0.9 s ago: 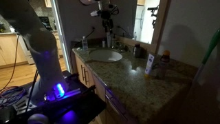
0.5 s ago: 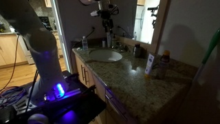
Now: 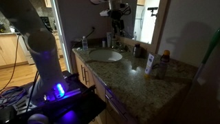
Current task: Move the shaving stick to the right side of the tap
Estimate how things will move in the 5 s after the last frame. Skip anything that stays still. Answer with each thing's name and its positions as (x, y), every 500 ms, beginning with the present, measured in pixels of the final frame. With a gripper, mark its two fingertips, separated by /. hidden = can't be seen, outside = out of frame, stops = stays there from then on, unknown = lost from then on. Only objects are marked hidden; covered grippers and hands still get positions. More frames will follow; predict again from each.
dark shaving razor: (155, 66) (155, 66) (155, 66) (155, 66) (155, 66) (155, 66) (155, 66) (155, 66) (155, 66) (154, 61) (152, 50)
gripper: (122, 35)/(116, 33) (131, 35)/(125, 33) (143, 42)/(135, 40) (148, 45)/(140, 44) (155, 53)/(146, 52) (156, 57)/(147, 56) (155, 64)/(147, 61) (157, 66)/(149, 62) (155, 67)/(150, 65) (154, 66)/(153, 66) (157, 57)/(155, 57)

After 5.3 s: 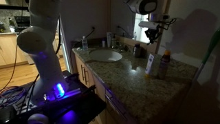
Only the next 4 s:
dark shaving razor: (151, 43) (139, 35) (128, 30) (125, 34) (123, 41) (123, 46) (126, 51) (127, 53) (128, 54)
gripper: (152, 44)/(151, 43) (134, 29)/(133, 29) (128, 30)/(127, 30) (128, 35)/(126, 35) (124, 41)/(123, 40) (124, 45)/(123, 45) (127, 51)/(126, 51) (128, 53)/(127, 53) (133, 47)/(127, 48)

